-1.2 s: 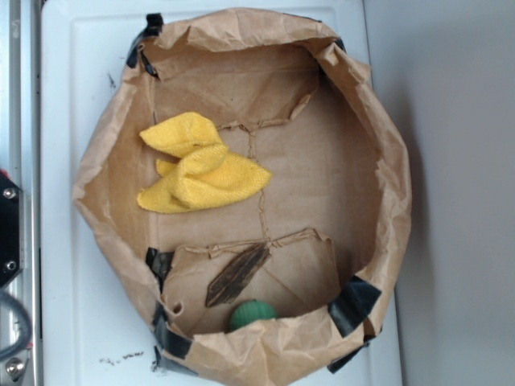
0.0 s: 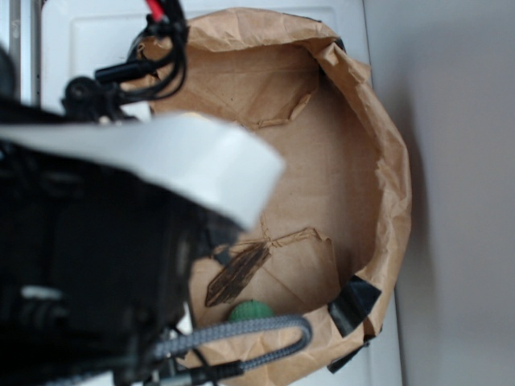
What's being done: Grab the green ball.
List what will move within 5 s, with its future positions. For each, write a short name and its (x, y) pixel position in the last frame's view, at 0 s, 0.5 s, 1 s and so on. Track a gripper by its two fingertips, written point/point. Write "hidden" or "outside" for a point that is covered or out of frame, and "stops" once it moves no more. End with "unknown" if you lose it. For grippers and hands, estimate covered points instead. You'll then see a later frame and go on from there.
green ball: (251, 323) (251, 323) (251, 323) (251, 323) (251, 323) (251, 323) (251, 323) (251, 323) (255, 321) (264, 317) (273, 312)
black robot gripper: (219, 256)/(193, 181) (256, 191)/(276, 148) (267, 182)/(317, 155) (247, 247)/(299, 215) (253, 277)/(306, 245) (259, 277)/(311, 245) (248, 256)/(302, 222) (220, 228)/(276, 194) (222, 277)/(273, 251) (235, 289)/(283, 265) (248, 302)/(293, 278)

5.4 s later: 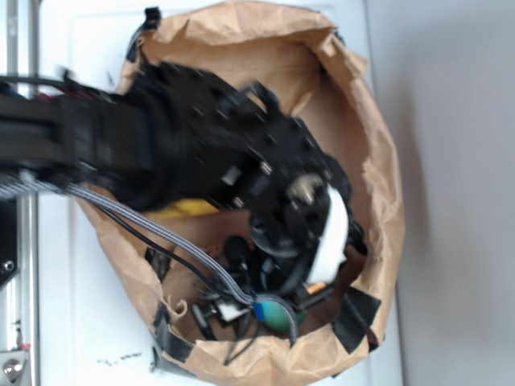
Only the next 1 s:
green ball: (281, 309) (261, 284) (241, 260)
black robot gripper: (258, 312)/(301, 289) (236, 289)/(283, 263) (214, 266)/(265, 236)

